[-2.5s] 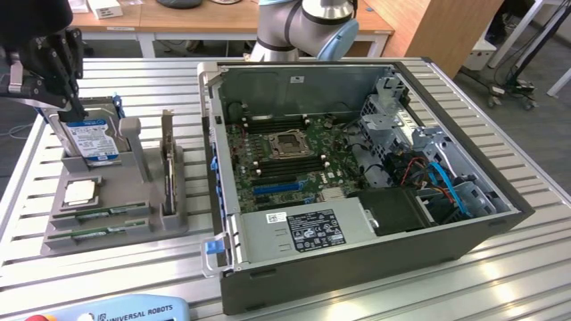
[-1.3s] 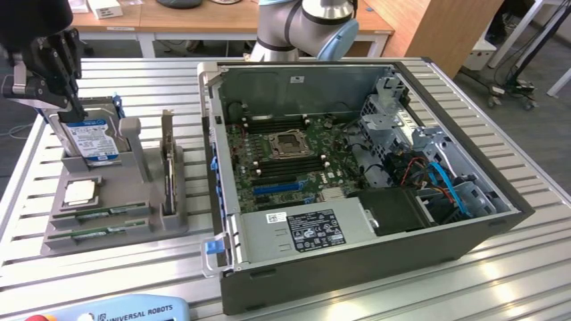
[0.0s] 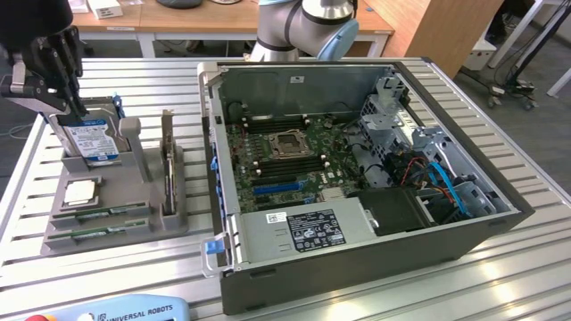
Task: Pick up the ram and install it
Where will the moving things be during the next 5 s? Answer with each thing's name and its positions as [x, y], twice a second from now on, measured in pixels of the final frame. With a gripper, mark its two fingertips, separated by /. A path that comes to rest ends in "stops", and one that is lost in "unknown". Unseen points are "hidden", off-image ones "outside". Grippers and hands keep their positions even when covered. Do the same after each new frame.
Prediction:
gripper: [76, 117]/[74, 121] [77, 115]/[73, 123] [77, 113]/[72, 125] [77, 113]/[72, 125] [77, 113]/[72, 125] [78, 114]/[72, 125] [79, 116]/[74, 128] [80, 119]/[75, 131] [81, 123]/[77, 134] [83, 126]/[79, 138] [88, 136]/[84, 147]

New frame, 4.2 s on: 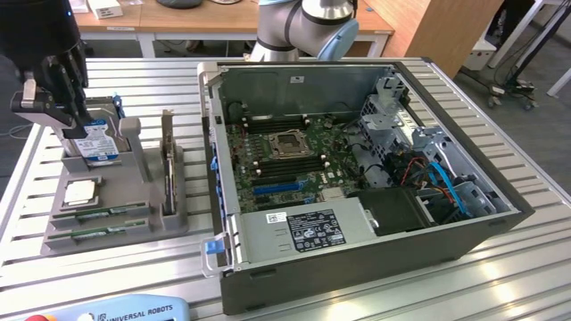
gripper: [82, 124]/[77, 135] [85, 131]/[81, 142] [88, 137]/[84, 148] [90, 140]/[86, 152] [91, 143]/[88, 155] [91, 145]/[89, 157] [91, 146]/[89, 158] [90, 147]/[87, 158] stops

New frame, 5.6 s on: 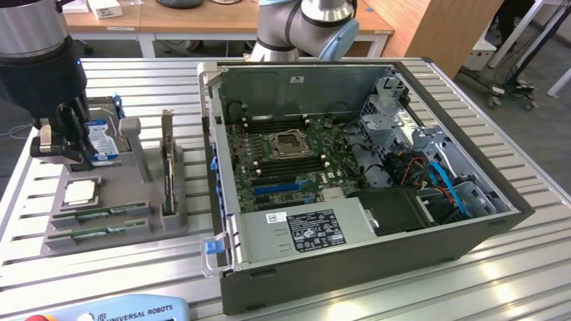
gripper: [86, 155]/[84, 167] [85, 160]/[82, 172] [84, 163]/[81, 176] [84, 166]/[81, 178] [85, 168]/[82, 181] [86, 171]/[83, 183] [88, 173]/[85, 186] [89, 176]/[86, 189] [91, 179]/[88, 192] [92, 182]/[90, 194] [94, 184]/[91, 196]

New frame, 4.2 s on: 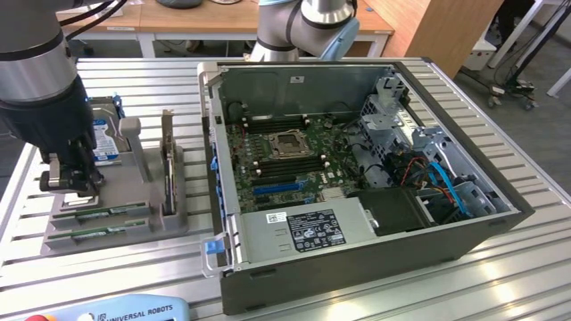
gripper: [92, 180]/[89, 193] [93, 183]/[90, 195] [94, 185]/[91, 197] [95, 186]/[93, 199] [96, 188]/[94, 200] [96, 188]/[94, 201] [96, 189]/[94, 201] [95, 192]/[93, 204] [95, 195]/[92, 208] stops

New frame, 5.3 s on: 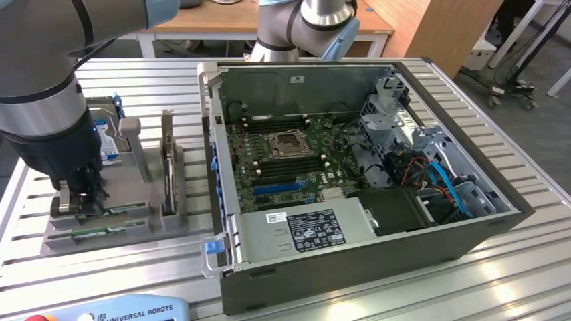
gripper: [97, 199]/[95, 212] [99, 202]/[96, 214] [99, 202]/[97, 215] [99, 205]/[96, 218] [98, 206]/[96, 218] [99, 207]/[97, 219] [100, 209]/[98, 222] [101, 211]/[99, 223] stops

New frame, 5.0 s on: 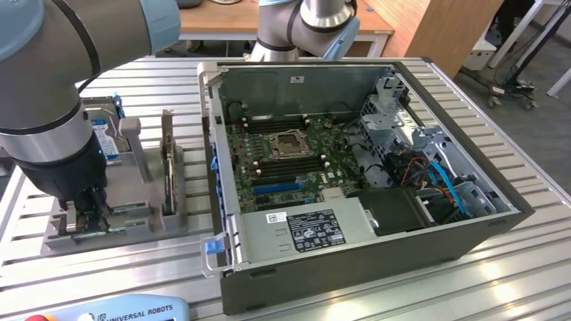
gripper: [102, 215]/[100, 227] [103, 217]/[101, 229] [105, 219]/[103, 232] [107, 221]/[105, 233] stops

